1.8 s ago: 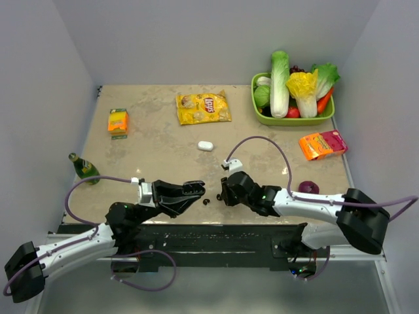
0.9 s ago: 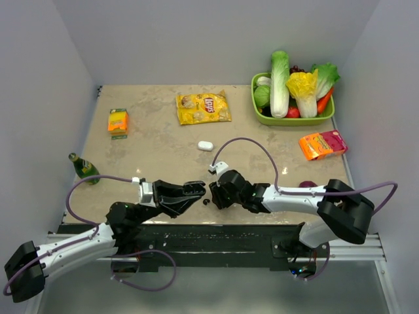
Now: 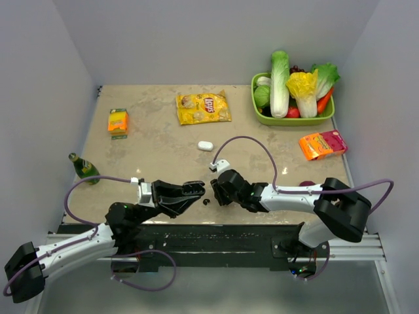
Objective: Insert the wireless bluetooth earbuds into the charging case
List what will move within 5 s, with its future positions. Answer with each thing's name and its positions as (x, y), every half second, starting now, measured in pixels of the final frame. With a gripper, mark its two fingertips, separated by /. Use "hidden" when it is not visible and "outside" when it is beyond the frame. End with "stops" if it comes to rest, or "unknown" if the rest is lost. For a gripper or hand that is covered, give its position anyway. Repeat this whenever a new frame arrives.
black charging case: (194, 188) (194, 188) (196, 188) (204, 195) (210, 209) (210, 209) (209, 209) (208, 208) (207, 206) stops
black earbud: hidden hidden (227, 171) (220, 177) (221, 210) hidden hidden hidden hidden hidden hidden
robot's left gripper: (198, 188)/(200, 195) (198, 188)/(200, 195) (198, 188)/(200, 195) (207, 197)/(208, 204) (214, 211)/(213, 218) (216, 211)/(215, 219) (217, 212)/(216, 219) (217, 213)/(216, 220) (217, 209)/(217, 216) (212, 204)/(212, 211) (212, 203)/(213, 210)
robot's right gripper: (215, 195)/(220, 192) (220, 194)/(223, 192) (224, 184)/(224, 184) (220, 179)/(220, 179) (222, 210)/(222, 210) (215, 213)/(215, 213) (211, 210)/(211, 210) (209, 210)/(209, 210) (209, 212)/(212, 200) (230, 186)/(238, 176) (211, 211)/(221, 189)

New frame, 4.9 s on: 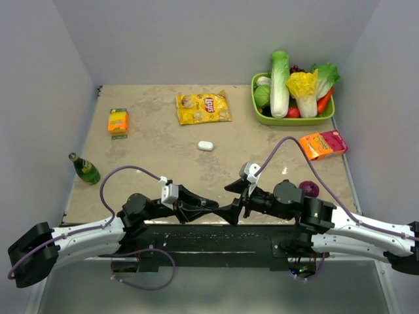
black charging case: (208, 204) (208, 204) (208, 204) (207, 202) (204, 197) (194, 183) (187, 181) stops
robot's left gripper: (212, 202)/(213, 209) (212, 204)/(212, 211) (211, 203)/(212, 211) (211, 204)/(212, 211) (209, 200)/(210, 207) (197, 185)/(200, 190) (188, 180)/(191, 185) stops
robot's right gripper: (213, 210)/(223, 188) (208, 210)/(219, 189) (208, 205)/(220, 187) (210, 198)/(225, 182) (215, 190)/(231, 174) (216, 193)/(231, 185) (210, 201)/(213, 199) (208, 205)/(208, 205) (203, 197)/(203, 197) (203, 187)/(203, 187) (202, 181)/(207, 178)

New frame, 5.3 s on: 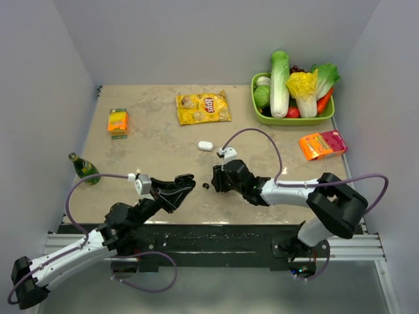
robot's right gripper: (211, 181)/(218, 179) (206, 181)/(214, 178) (205, 183)/(213, 179) (202, 183)/(210, 179) (204, 186)/(212, 182) (206, 186)/(214, 182) (204, 185)/(213, 180) (204, 183)/(213, 178) (202, 181)/(211, 177) (202, 184)/(209, 180) (203, 185)/(205, 184)

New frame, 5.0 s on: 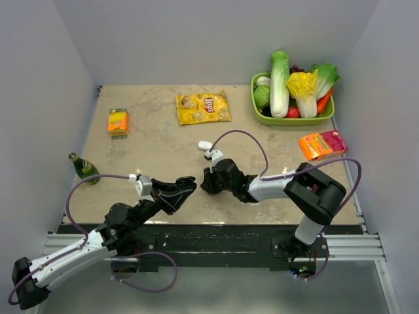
black charging case: (186, 183) (187, 182) (192, 183) (203, 195) (207, 200) (207, 201) (206, 200) (205, 199) stops
black earbud: (204, 186) (207, 186) (222, 164) (219, 199) (217, 206) (214, 204) hidden hidden hidden hidden hidden
robot's left gripper: (189, 184)/(193, 189) (189, 184)/(193, 189) (195, 184)/(198, 189) (206, 197)/(207, 203) (209, 205)/(209, 211) (210, 205)/(210, 212) (210, 203)/(209, 210) (209, 202)/(209, 208) (209, 202)/(209, 208) stops
robot's right gripper: (203, 185)/(205, 184) (208, 184)/(208, 184) (224, 164)/(224, 164) (221, 198)/(221, 198) (221, 203)/(221, 203) (216, 201)/(216, 201) (213, 201)/(213, 201) (212, 201)/(212, 201) (211, 200)/(211, 200) (210, 200)/(210, 199) (210, 203)/(213, 196)

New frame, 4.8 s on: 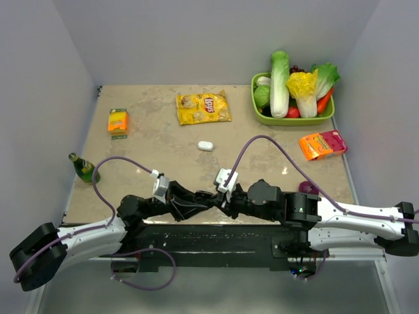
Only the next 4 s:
black charging case: (204, 197) (205, 195) (204, 196) (204, 197) (204, 200) (202, 185) (196, 160) (196, 164) (194, 164)
robot's left gripper: (208, 199)/(208, 206) (208, 197)/(208, 204) (207, 198)/(207, 205) (206, 200)/(206, 207) (207, 201)/(207, 208) (207, 196)/(208, 202) (196, 161)/(201, 161) (195, 165)/(202, 164) (175, 165)/(194, 162)
robot's right gripper: (209, 202)/(210, 198) (223, 191)/(228, 182) (225, 184)/(225, 184) (214, 187)/(214, 187) (209, 192)/(209, 192) (216, 184)/(216, 184) (222, 188)/(233, 181) (223, 186)/(235, 179) (225, 185)/(237, 178)

